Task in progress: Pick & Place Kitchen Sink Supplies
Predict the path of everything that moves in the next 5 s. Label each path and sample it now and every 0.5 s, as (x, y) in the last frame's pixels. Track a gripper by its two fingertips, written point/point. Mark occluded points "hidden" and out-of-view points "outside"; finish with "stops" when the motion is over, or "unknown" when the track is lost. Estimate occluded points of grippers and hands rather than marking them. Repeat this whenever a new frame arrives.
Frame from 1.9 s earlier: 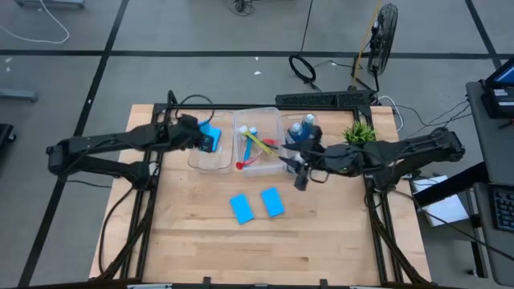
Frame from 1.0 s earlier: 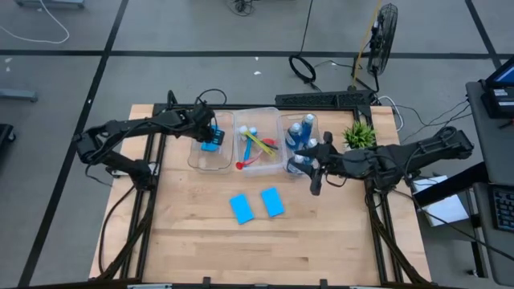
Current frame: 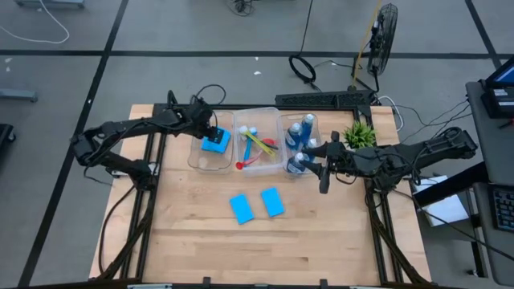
robot's left gripper: (211, 133)/(218, 135) (213, 135)/(218, 139) (213, 158)/(215, 166) (214, 166)/(214, 175) (213, 171)/(213, 180) stops
robot's right gripper: (299, 160)/(302, 152) (298, 169)/(299, 160) (292, 184)/(293, 175) (287, 197)/(288, 189) (285, 209)/(287, 203) (281, 203)/(285, 199) (276, 202)/(281, 199) (275, 207)/(284, 202) (274, 204)/(282, 199) (277, 206)/(284, 202) (284, 206)/(284, 205)

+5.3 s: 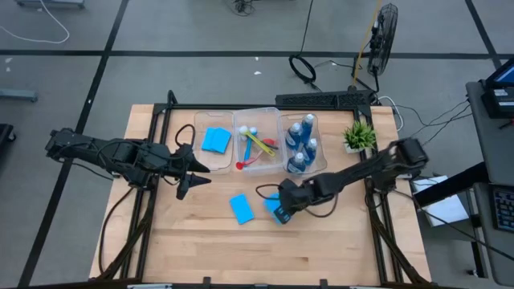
blue sponge: (277, 209) (276, 231) (274, 232) (264, 196) (260, 158) (260, 146) (259, 144) (258, 145) (257, 145) (248, 137) (221, 126)
robot's left gripper: (211, 172)/(211, 181) (212, 172)/(212, 181) (212, 172)/(212, 181) (226, 175)/(226, 184) (242, 160)/(242, 171) (249, 144)/(252, 153) (253, 147)/(255, 157) (252, 140)/(255, 150) (258, 142)/(261, 151) (259, 146)/(259, 146) (214, 121)/(214, 121)
robot's right gripper: (284, 209)/(284, 209) (274, 228)/(274, 228) (290, 243)/(290, 243) (262, 195)/(262, 195) (267, 154)/(267, 154) (267, 146)/(267, 146) (268, 142)/(268, 142) (266, 143)/(266, 143) (264, 145)/(264, 145) (265, 146)/(265, 145) (262, 162)/(267, 154)

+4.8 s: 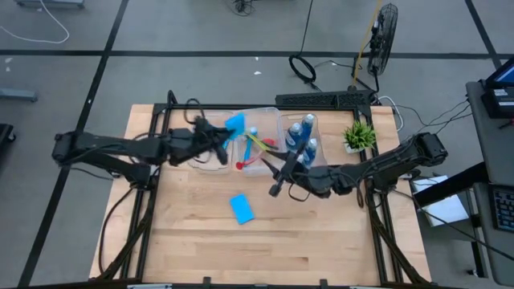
blue sponge: (234, 126) (200, 127) (207, 143) (207, 154) (205, 155) (210, 150) (212, 147) (212, 144) stops
robot's left gripper: (238, 130)/(238, 130) (194, 126)/(194, 126) (208, 155)/(208, 155) (212, 155)/(212, 155) (184, 166)/(184, 167) (213, 164)/(213, 164) (209, 133)/(209, 133) (214, 141)/(214, 141) (215, 143)/(217, 143) (213, 142)/(219, 142) (210, 135)/(215, 134)
robot's right gripper: (262, 157)/(266, 151) (270, 165)/(275, 156) (291, 174)/(294, 164) (299, 189)/(301, 178) stops

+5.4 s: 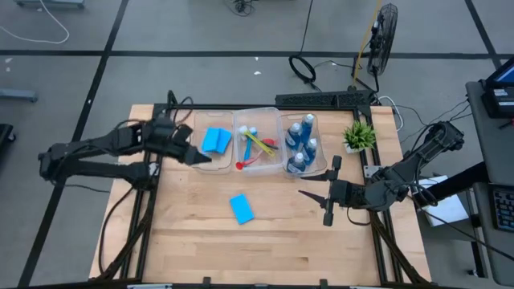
blue sponge: (242, 209) (242, 209) (242, 209) (242, 209) (242, 209) (243, 209) (244, 210) (240, 210) (230, 210) (214, 209) (216, 207)
robot's left gripper: (209, 158)/(212, 159) (215, 189)/(220, 191) (222, 202)/(229, 203) (231, 208)/(239, 209) (232, 204)/(239, 204) (231, 210)/(239, 210) (229, 210)/(237, 210) (225, 208)/(228, 208) (219, 211)/(219, 211) (206, 205)/(206, 205) (216, 199)/(216, 199)

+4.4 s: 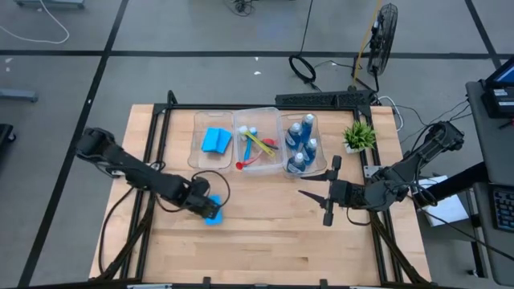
blue sponge: (213, 210) (219, 206) (201, 212) (171, 220) (196, 210) (203, 195) (202, 180) (203, 150) (207, 127) (210, 129) (212, 136)
robot's left gripper: (205, 207)/(205, 207) (215, 200)/(215, 200) (207, 200)/(207, 200) (178, 210)/(178, 210) (194, 205)/(194, 205) (210, 190)/(210, 190) (193, 180)/(193, 180) (196, 150)/(196, 150) (200, 121)/(200, 121) (201, 122)/(201, 122) (204, 138)/(204, 138)

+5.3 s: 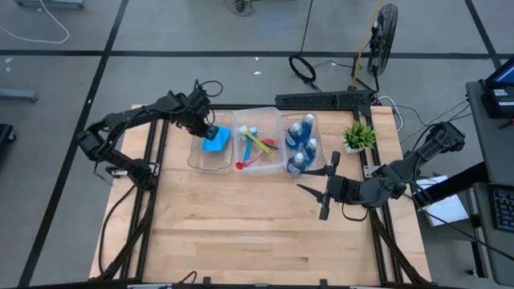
robot's left gripper: (207, 136)/(207, 136) (204, 135)/(209, 138) (199, 130)/(206, 135) (185, 128)/(187, 137) (167, 131)/(166, 144) (175, 141)/(174, 154) (172, 143)/(171, 156) (179, 146)/(177, 159) (195, 156)/(192, 168) (196, 157)/(195, 170) (196, 159)/(194, 173)
robot's right gripper: (297, 183)/(300, 172) (297, 183)/(299, 172) (297, 183)/(299, 172) (303, 170)/(307, 159) (320, 164)/(323, 154) (320, 173)/(322, 165) (340, 158)/(340, 150) (336, 162)/(337, 154) (333, 164)/(334, 155) (327, 166)/(329, 158) (331, 177)/(330, 169)

